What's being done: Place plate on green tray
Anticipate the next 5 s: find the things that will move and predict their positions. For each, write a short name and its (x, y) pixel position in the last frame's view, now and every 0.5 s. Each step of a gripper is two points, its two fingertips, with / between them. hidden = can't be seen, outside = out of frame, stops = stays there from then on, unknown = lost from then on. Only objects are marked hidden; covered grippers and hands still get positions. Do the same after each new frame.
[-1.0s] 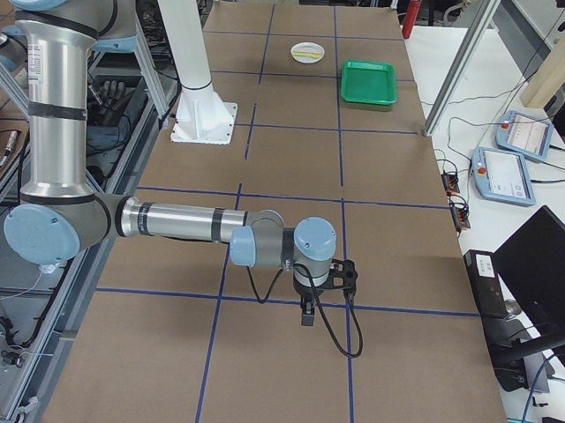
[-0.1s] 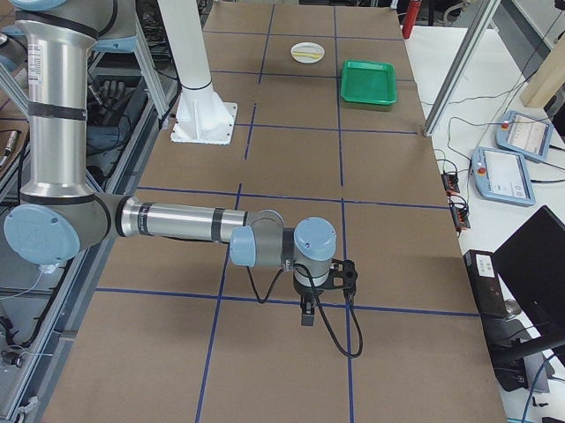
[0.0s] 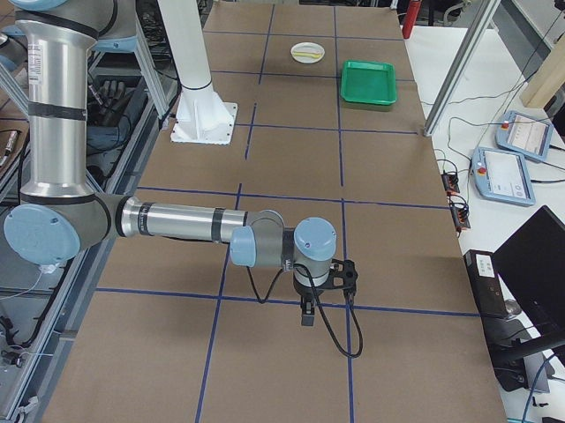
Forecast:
white plate with yellow utensil: (307, 52) (307, 52) (307, 52) (305, 52) (299, 53) (316, 58) (341, 64) (362, 70) (373, 77) (371, 84) (371, 84)
right gripper: outside (314, 31)/(314, 28) (308, 45)/(308, 41) (305, 47)/(305, 44) (302, 47)/(303, 44) (316, 50)/(316, 48) (337, 56)/(336, 54) (354, 61)/(353, 59) (364, 66)/(362, 64) (363, 69)/(358, 66) (360, 49)/(352, 46)

